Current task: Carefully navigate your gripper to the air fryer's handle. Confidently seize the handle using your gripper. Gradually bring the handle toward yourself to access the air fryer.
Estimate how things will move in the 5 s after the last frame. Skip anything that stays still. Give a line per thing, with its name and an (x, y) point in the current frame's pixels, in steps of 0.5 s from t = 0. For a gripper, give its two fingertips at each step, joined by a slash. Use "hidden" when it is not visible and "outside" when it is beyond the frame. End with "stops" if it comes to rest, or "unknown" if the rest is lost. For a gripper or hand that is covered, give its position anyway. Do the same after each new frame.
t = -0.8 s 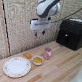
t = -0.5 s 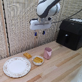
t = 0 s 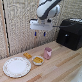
gripper: (44, 35)/(36, 35) (45, 36)/(38, 35) (47, 38)/(41, 37) (51, 40)/(46, 38) (55, 37)/(50, 35) (57, 35)/(51, 33) (62, 36)/(56, 34) (65, 38)/(60, 35) (68, 39)/(63, 36) (69, 38)/(64, 36) (67, 38)/(65, 37)

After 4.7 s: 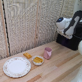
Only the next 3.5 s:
black air fryer basket: (72, 38) (72, 38) (71, 38) (70, 39) (69, 40) (67, 40) (66, 41) (64, 42)
gripper: (68, 38)/(64, 37) (67, 39)/(65, 37) (67, 39)/(64, 38) (64, 40)/(62, 39) (63, 42)/(60, 40) (61, 43)/(58, 41) (59, 43)/(56, 42) (56, 45)/(54, 44)

